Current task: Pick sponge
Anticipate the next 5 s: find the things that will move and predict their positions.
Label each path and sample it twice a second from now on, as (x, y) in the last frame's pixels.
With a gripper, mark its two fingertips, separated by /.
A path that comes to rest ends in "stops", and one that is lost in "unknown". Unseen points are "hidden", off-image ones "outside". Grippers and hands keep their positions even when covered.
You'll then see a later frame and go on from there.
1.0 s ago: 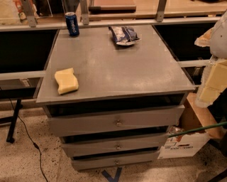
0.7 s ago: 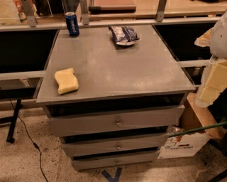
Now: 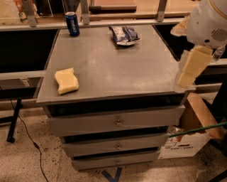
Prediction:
robot gripper with yellow fingers: (179, 90)/(172, 33) (152, 85)/(144, 32) (125, 79)/(116, 30) (103, 77)/(95, 32) (93, 81)/(89, 40) (84, 85)/(84, 49) (77, 89)/(78, 55) (72, 93)/(72, 60) (69, 96)/(68, 64) (63, 91)/(64, 73) (63, 89)/(63, 76)

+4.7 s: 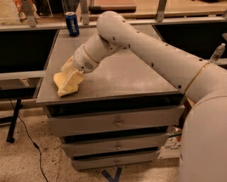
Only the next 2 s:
yellow sponge: (66, 84) (67, 84) (68, 83) (69, 79) (69, 70)
robot gripper with yellow fingers: (62, 90)/(62, 76) (63, 89)/(64, 76) (65, 88)/(65, 77) (65, 83)/(66, 73) (64, 72)/(65, 64)

